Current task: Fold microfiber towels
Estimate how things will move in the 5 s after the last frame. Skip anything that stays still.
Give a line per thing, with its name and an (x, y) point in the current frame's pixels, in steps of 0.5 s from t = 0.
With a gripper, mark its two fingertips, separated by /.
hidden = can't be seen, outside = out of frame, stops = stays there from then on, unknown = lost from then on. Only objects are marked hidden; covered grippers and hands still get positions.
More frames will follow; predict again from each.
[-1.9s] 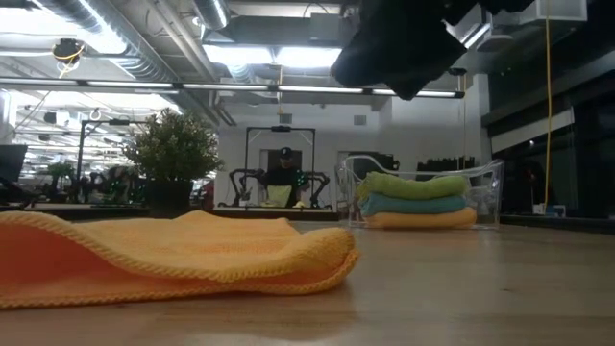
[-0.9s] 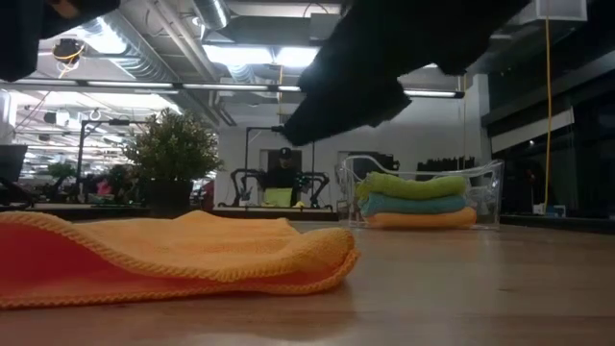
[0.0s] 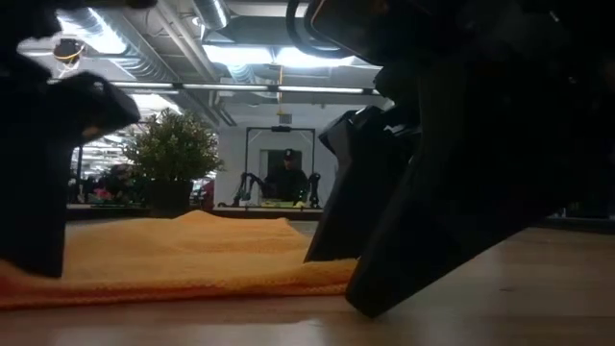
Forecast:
orange microfiber towel: (171, 261) (171, 262) (184, 260) (223, 197) (261, 133) (246, 151) (231, 179) (224, 205) (230, 218) (239, 229) (248, 239)
robot's left gripper: (39, 281)/outside (54, 316)/outside (41, 325)/(38, 327) (39, 295)/(39, 295) outside outside (161, 49)/(161, 49) (175, 108)/(175, 108) (187, 156)/(187, 156) (183, 176)/(182, 178) (191, 161)/(183, 172)
robot's right gripper: (359, 318)/(315, 286) (368, 326)/(325, 292) (350, 311)/(336, 297) (359, 295)/(358, 295) outside outside (310, 74)/(310, 74) (313, 137)/(313, 137) (299, 170)/(299, 170) (293, 170)/(295, 169) (304, 173)/(308, 172)

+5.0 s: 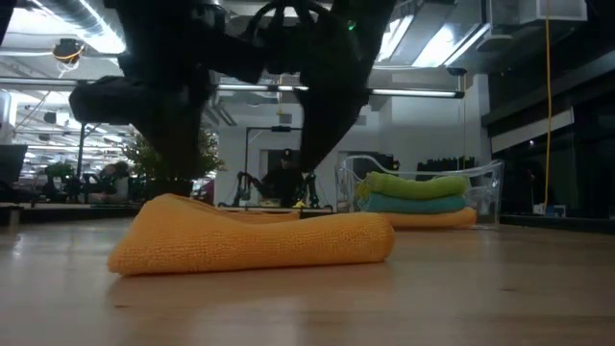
orange microfiber towel: (248, 239) (248, 239) (248, 239) (248, 239) (248, 240) (243, 239) (228, 235) stops
robot's left gripper: (191, 161)/(183, 172) (140, 8)/outside outside outside outside outside outside outside outside outside outside
robot's right gripper: (304, 173)/(308, 172) (346, 94)/(343, 106) (159, 41)/(169, 63) (157, 182)/(170, 187) (209, 193)/(222, 194) (154, 226)/(168, 225) (158, 160)/(175, 161) (191, 232)/(207, 230) (212, 179)/(227, 177) (229, 211)/(243, 206) outside/(339, 19)

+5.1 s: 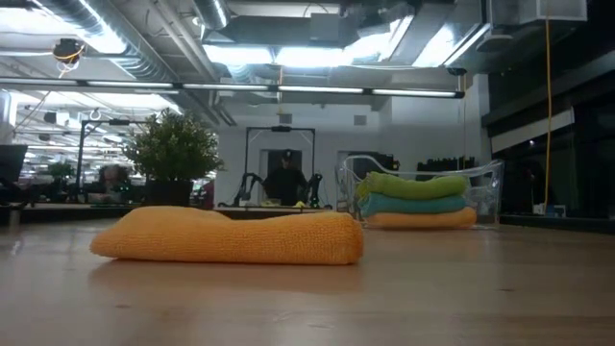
orange microfiber towel: (229, 236) (229, 236) (229, 236) (229, 236) (230, 237) (232, 238) (232, 240) (224, 241) (219, 207) (209, 161) (192, 183)
robot's left gripper: outside outside (135, 9)/outside (139, 138)/(104, 118) (153, 202)/(122, 204) (169, 237)/(142, 248) (159, 262)/(123, 281) (147, 287)/(138, 294) (60, 204)/(59, 204) outside (65, 79)/(65, 79)
robot's right gripper: outside outside (317, 69)/(323, 121) (341, 86)/(331, 129) (296, 151)/(294, 157) (319, 308)/(317, 273) (318, 313)/(321, 280) (319, 297)/(320, 290) (365, 243)/(365, 243) (418, 72)/(418, 72) (333, 140)/(333, 140)

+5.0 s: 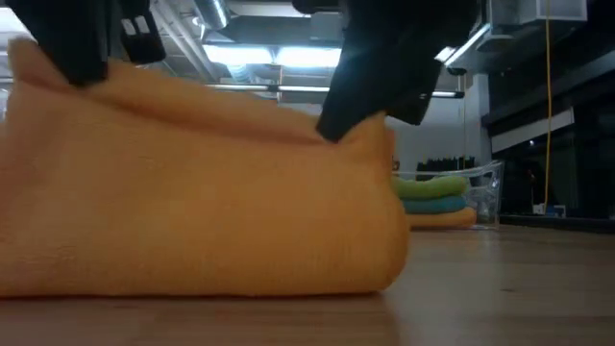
orange microfiber towel: (192, 183) (181, 214) (175, 231) (178, 233) (180, 230) (181, 229) (181, 229) (181, 229) (181, 229) (183, 228) (189, 228)
robot's left gripper: (65, 79)/(65, 79) (109, 156)/(109, 156) (113, 218)/(113, 218) (114, 241)/(113, 242) (112, 212)/(95, 219) (107, 104)/(86, 96) outside outside outside outside outside
robot's right gripper: (333, 140)/(333, 140) (293, 172)/(293, 172) (282, 225)/(282, 225) (280, 252)/(282, 250) (276, 238)/(289, 232) (269, 120)/(283, 128) (226, 51)/(243, 86) outside (120, 189)/(179, 184) (145, 278)/(183, 233) (181, 329)/(201, 287)

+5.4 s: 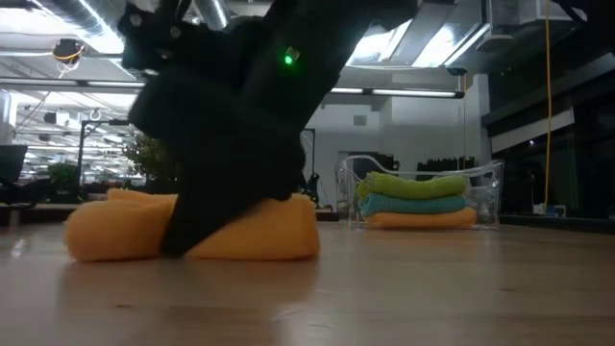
orange microfiber towel: (194, 227) (278, 119) (364, 30) (421, 40) (419, 114) (404, 150) (402, 160) (407, 162) (414, 165) stops
robot's right gripper: (198, 290)/(201, 283) (251, 200)/(252, 199) outside (411, 19)/(410, 20) (406, 105)/(404, 105) (394, 140)/(393, 140) (392, 154)/(391, 154) (400, 163)/(399, 163) (411, 162)/(401, 167) (418, 148)/(409, 155) (374, 130)/(373, 141)

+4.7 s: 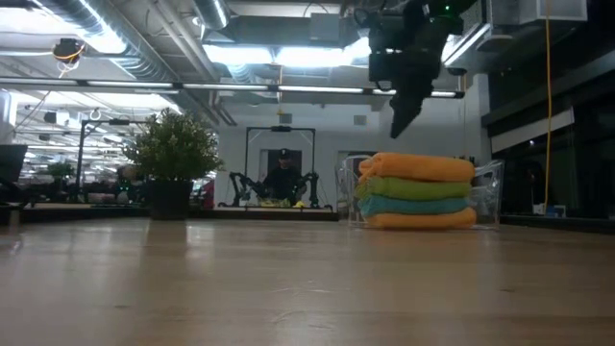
robot's left gripper: outside outside outside outside outside outside outside (191, 28)/(186, 12) (170, 84)/(165, 71) (169, 99)/(164, 90) (169, 99)/(164, 90)
robot's right gripper: (396, 130)/(394, 139) (361, 138)/(361, 150) (370, 170)/(370, 174) (375, 176)/(375, 182) (356, 129)/(359, 140) outside outside outside/(447, 17) outside/(446, 26) (445, 9)/(439, 43) (464, 19)/(455, 54)

